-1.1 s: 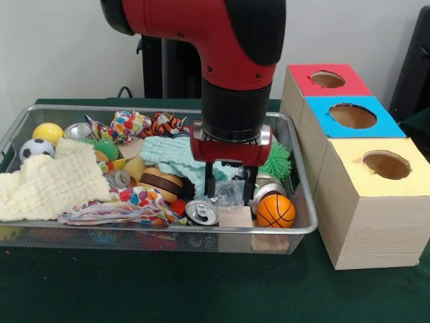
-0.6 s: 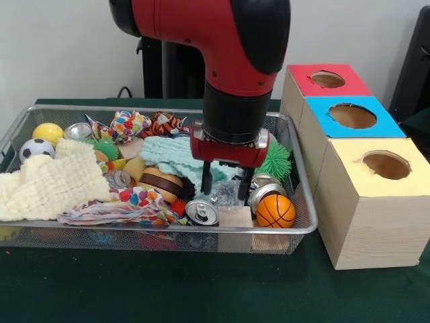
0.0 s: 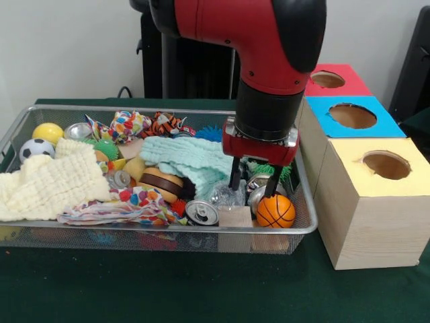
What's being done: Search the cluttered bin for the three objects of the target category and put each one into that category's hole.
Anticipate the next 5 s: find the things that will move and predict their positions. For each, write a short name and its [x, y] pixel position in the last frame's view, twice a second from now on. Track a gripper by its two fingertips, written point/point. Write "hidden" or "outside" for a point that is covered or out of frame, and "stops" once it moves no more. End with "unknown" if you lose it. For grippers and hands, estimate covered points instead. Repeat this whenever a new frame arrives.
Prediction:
crushed clear plastic bottle with blue label: [228, 196] [225, 194] [225, 194] [224, 192] [228, 199] [237, 187] [246, 153] [263, 137] [302, 110] [319, 84] [320, 73]
crushed silver can: [265, 193] [265, 193] [265, 193] [266, 193] [270, 190] [273, 183] [267, 192] [260, 193] stops
small orange basketball: [275, 213] [275, 213] [275, 213] [275, 213] [273, 221] stops
gripper: [261, 195]/[235, 191] [251, 196]/[225, 190] [229, 194]/[204, 187] [213, 203]/[196, 197] [202, 206]/[201, 206] [207, 185]/[207, 185] [214, 149]/[213, 149] [234, 129]/[234, 129] [280, 99]/[280, 99] [299, 61]/[298, 60] [293, 53]/[293, 52]

